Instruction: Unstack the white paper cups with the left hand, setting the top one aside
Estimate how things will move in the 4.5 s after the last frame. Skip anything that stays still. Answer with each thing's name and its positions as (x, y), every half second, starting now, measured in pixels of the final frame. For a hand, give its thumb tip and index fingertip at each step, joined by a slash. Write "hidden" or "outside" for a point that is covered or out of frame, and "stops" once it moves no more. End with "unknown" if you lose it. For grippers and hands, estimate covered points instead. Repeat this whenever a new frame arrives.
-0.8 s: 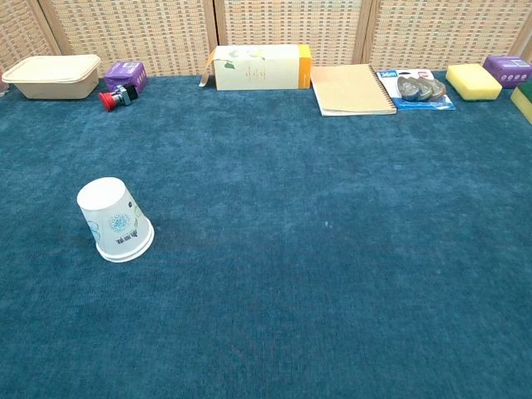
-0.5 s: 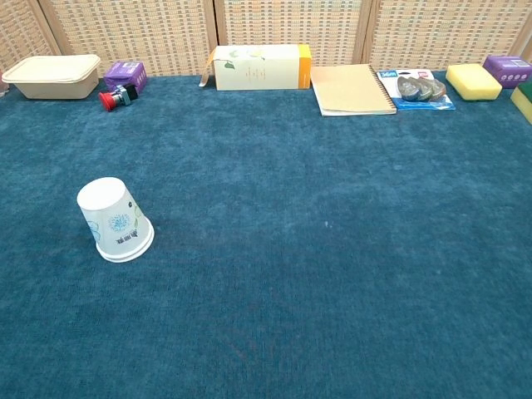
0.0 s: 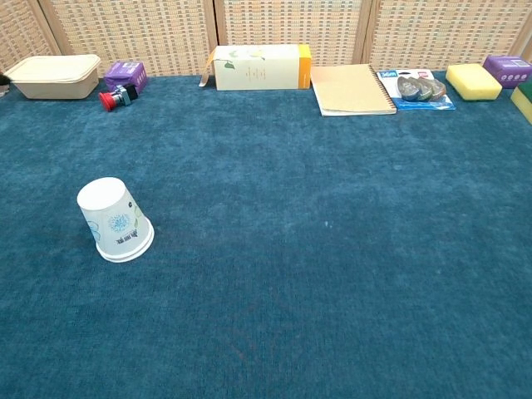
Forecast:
white paper cup with blue dandelion print: (115, 218) (115, 218) (115, 218) (114, 217) (113, 216) (106, 200) (72, 136) (42, 167) (40, 190) (53, 200)
left robot hand: outside (48, 200)/(112, 111) (102, 221)/(154, 155) (100, 221)/(139, 169) (97, 220)/(123, 181) (88, 203)/(114, 163) (47, 137)/(77, 90) (14, 168)/(42, 124) (17, 191)/(43, 150) (36, 200)/(59, 162)

